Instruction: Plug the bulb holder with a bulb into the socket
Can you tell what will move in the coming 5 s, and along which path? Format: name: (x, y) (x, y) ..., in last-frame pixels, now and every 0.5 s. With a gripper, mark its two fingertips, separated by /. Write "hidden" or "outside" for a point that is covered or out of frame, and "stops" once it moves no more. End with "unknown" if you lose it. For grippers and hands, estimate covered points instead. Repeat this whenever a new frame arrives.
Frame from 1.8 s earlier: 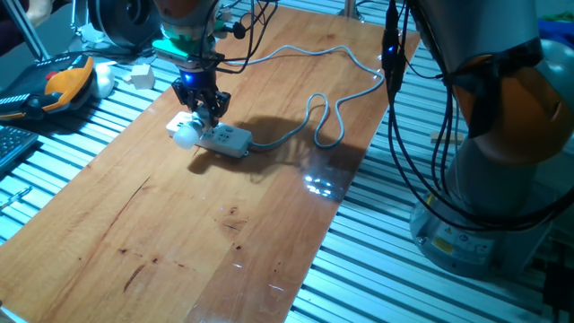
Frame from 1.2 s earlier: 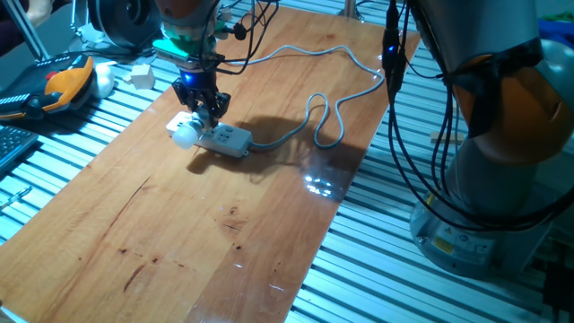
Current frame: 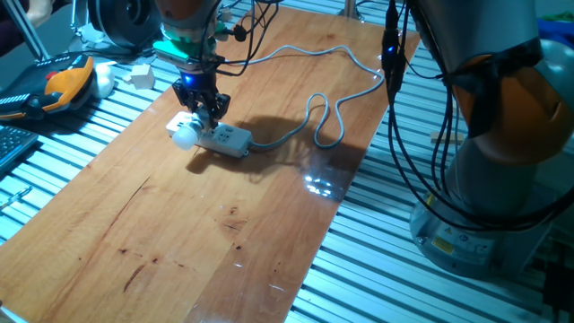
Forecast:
gripper: (198, 120)/(212, 125) (198, 120)/(212, 126) (197, 121)/(212, 127) (198, 122)/(212, 128) (198, 124)/(212, 130) (197, 125)/(212, 130) (197, 125)/(211, 131) (197, 126)/(211, 131) (193, 123)/(215, 132) (188, 117)/(219, 129) (179, 109)/(211, 120)

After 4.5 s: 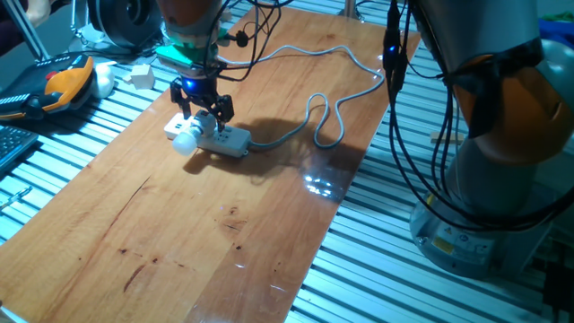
gripper: (188, 117)/(219, 129) (179, 109)/(211, 120) (161, 101)/(196, 109) (157, 113)/(181, 116) (161, 118)/(170, 118) (183, 110)/(183, 110) (188, 108)/(188, 108) (187, 109)/(187, 109) (187, 109)/(187, 109) (202, 109)/(202, 109) (212, 110)/(212, 110)

